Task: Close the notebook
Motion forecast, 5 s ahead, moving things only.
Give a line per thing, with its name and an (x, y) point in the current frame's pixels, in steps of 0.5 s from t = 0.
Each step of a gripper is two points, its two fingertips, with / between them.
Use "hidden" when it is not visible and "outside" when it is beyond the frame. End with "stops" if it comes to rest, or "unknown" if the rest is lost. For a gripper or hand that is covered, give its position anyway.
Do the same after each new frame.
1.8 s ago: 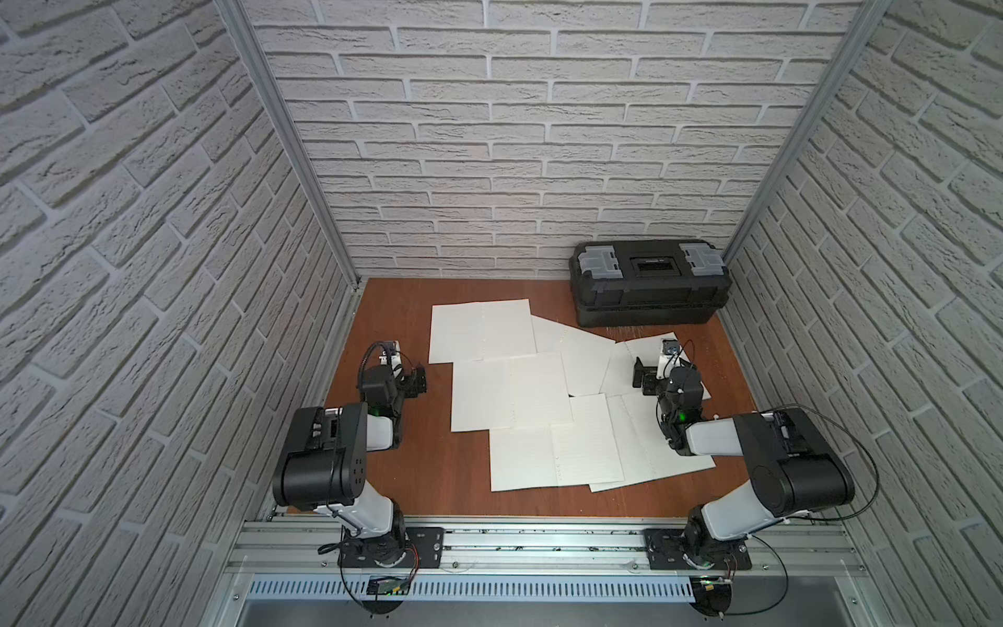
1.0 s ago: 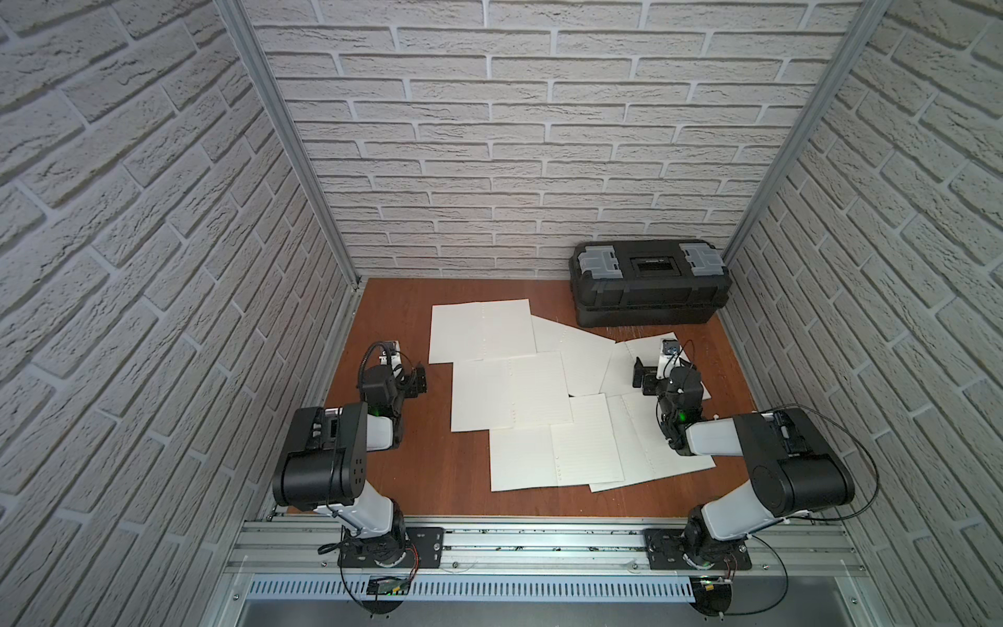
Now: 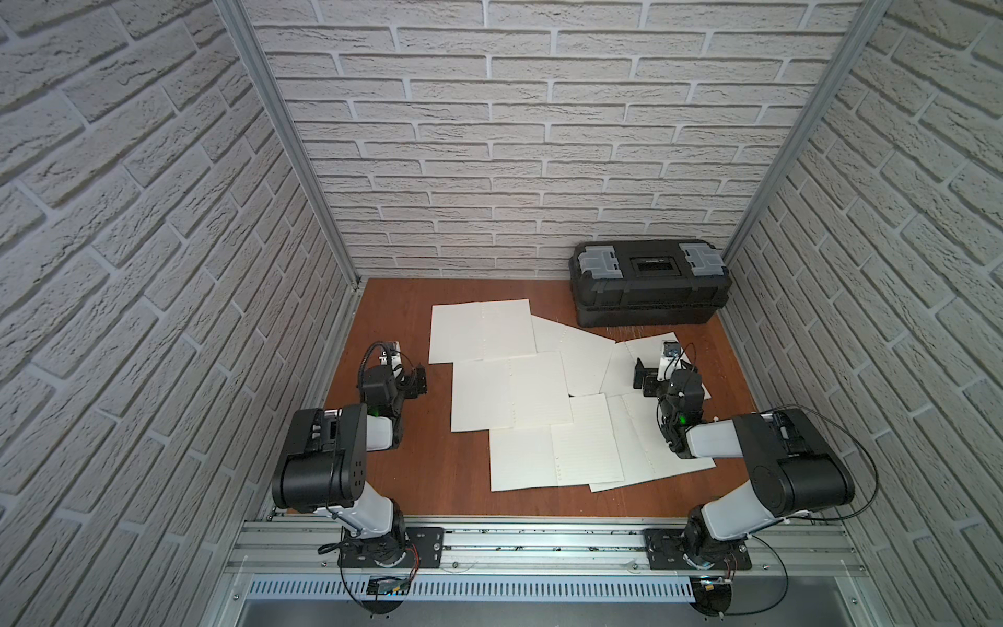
robot's left gripper: (383, 368)/(419, 366) (381, 345)/(419, 344) (363, 314)/(403, 302) (358, 327)/(397, 312) (388, 339)/(423, 326) (401, 347)/(434, 335) (407, 347)/(437, 336) (415, 349)/(441, 339) (420, 351)/(443, 340) stops
robot's right gripper: (638, 360)/(675, 360) (643, 357)/(680, 357) (671, 314)/(713, 324) (653, 294)/(695, 302) (558, 287)/(593, 284) (506, 328)/(536, 321) (482, 333)/(508, 331) (477, 339)/(491, 338) (488, 340)/(497, 340) (515, 327)/(530, 327) (526, 327)/(539, 327)

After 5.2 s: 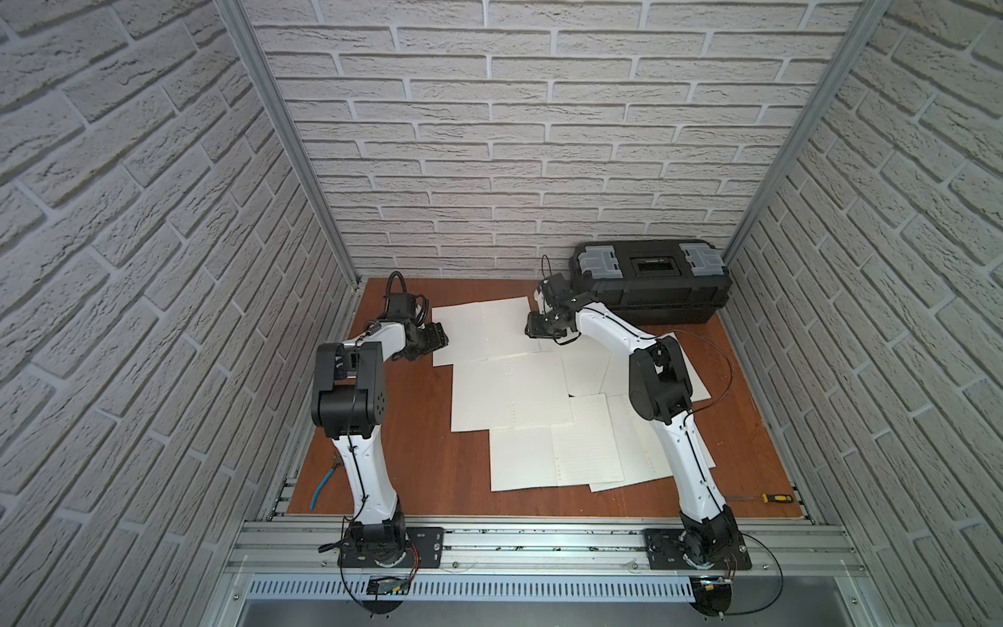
robot's left gripper: (426, 349)/(447, 340) (430, 346)/(450, 337) (436, 343)/(455, 334) (446, 342)/(463, 332) (456, 336)/(471, 326) (479, 328)/(494, 320) (493, 328)/(509, 321) (507, 330)/(525, 327) (485, 327)/(505, 323) (447, 339)/(469, 330) (433, 346)/(456, 335)
robot's right gripper: (527, 331)/(539, 331) (528, 337)/(540, 338) (526, 340)/(538, 341) (523, 341)/(534, 342) (520, 340)/(532, 341) (522, 345)/(534, 346) (536, 329)/(550, 331) (539, 321)/(554, 322) (531, 312)/(545, 313) (506, 320)/(517, 321) (486, 328)/(495, 330)

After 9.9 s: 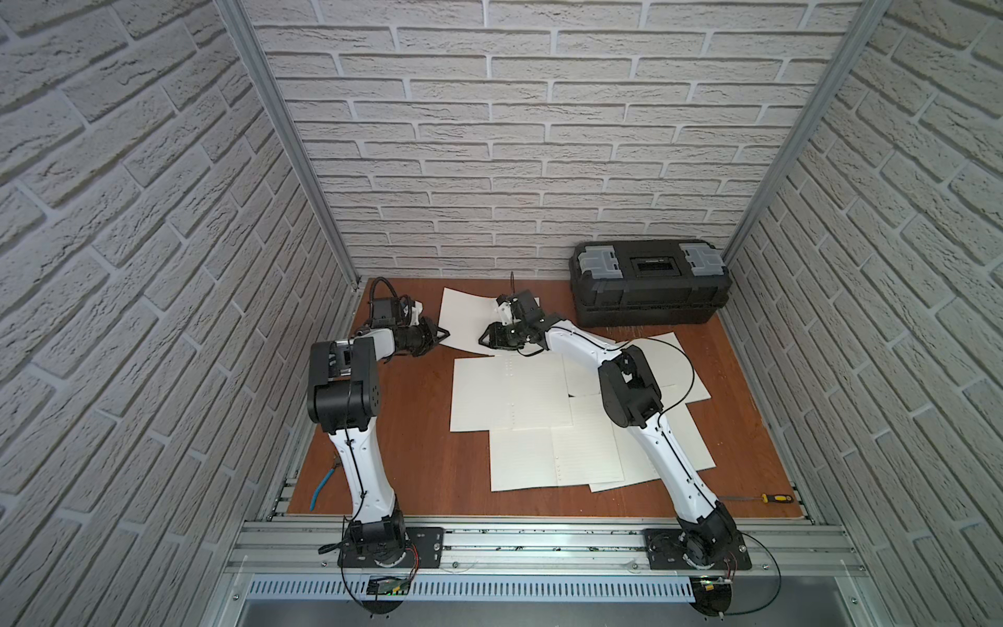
notebook with purple cover: (487, 324) (485, 324) (484, 324) (478, 324) (469, 324) (461, 324) (452, 329) stops
robot's left gripper: (448, 335)/(450, 334) (447, 337)/(448, 337) (444, 333)/(445, 333) (438, 333)/(438, 333) (428, 330)/(429, 329) (421, 318)/(423, 316) (434, 303)/(440, 299) (433, 315)/(443, 308) (407, 329)/(420, 320) (396, 338)/(410, 328) (395, 344)/(409, 333)
robot's right gripper: (480, 341)/(490, 342) (484, 340)/(494, 341) (494, 335)/(505, 336) (506, 344)/(517, 345) (514, 337)/(525, 339) (511, 326)/(522, 328) (511, 329)/(523, 331) (514, 325)/(525, 328) (503, 330)/(513, 334) (472, 339)/(482, 342) (492, 340)/(505, 342)

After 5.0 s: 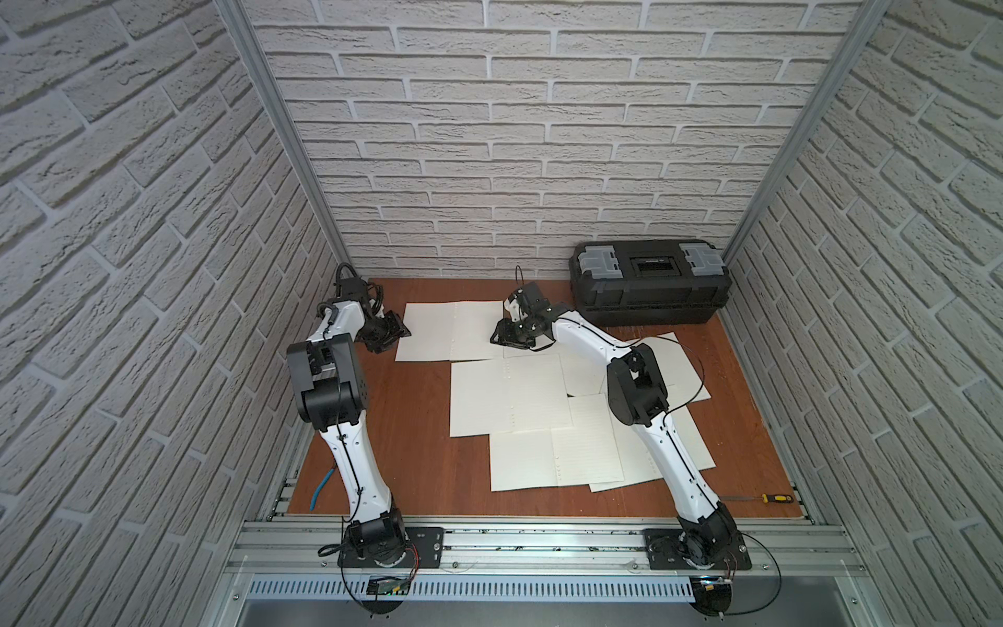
notebook with purple cover: (450, 331) (450, 331) (450, 331) (458, 331) (463, 328) (466, 325) (468, 323) (469, 323) (468, 323) (465, 323) (453, 324)
robot's left gripper: (395, 344)/(409, 333) (394, 349)/(410, 339) (397, 354)/(413, 345) (405, 351)/(420, 342) (415, 346)/(426, 337) (419, 341)/(428, 332) (422, 336)/(430, 328) (426, 334)/(431, 328) (428, 333)/(428, 332) (425, 333)/(425, 333) (412, 331)/(413, 330)

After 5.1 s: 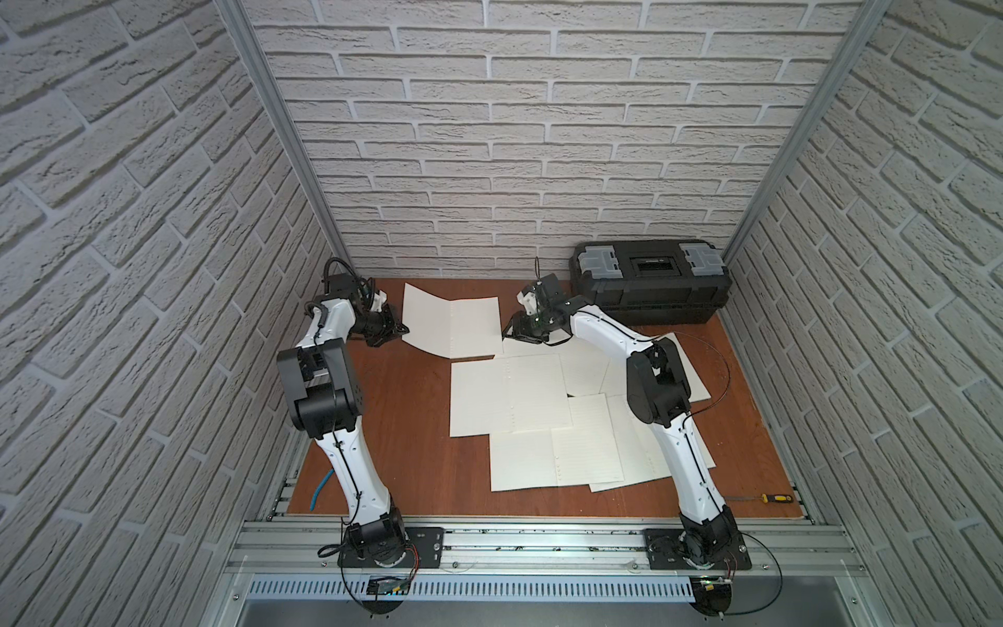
robot's left gripper: (408, 330)/(408, 330) (394, 333)/(394, 333) (396, 327)/(396, 326) (410, 325)/(413, 324) (426, 321)/(431, 319) (441, 310)/(447, 308) (448, 318)/(453, 315) (448, 325)/(455, 321) (440, 339)/(447, 336) (442, 343)/(452, 342) (455, 330)/(470, 330)
robot's right gripper: (503, 334)/(514, 336) (504, 337)/(515, 339) (504, 339)/(515, 342) (505, 340)/(516, 343) (505, 341)/(516, 344) (504, 338)/(516, 341) (507, 337)/(519, 340) (506, 334)/(519, 337) (504, 330)/(517, 334) (503, 327)/(515, 331) (523, 331)/(536, 335)

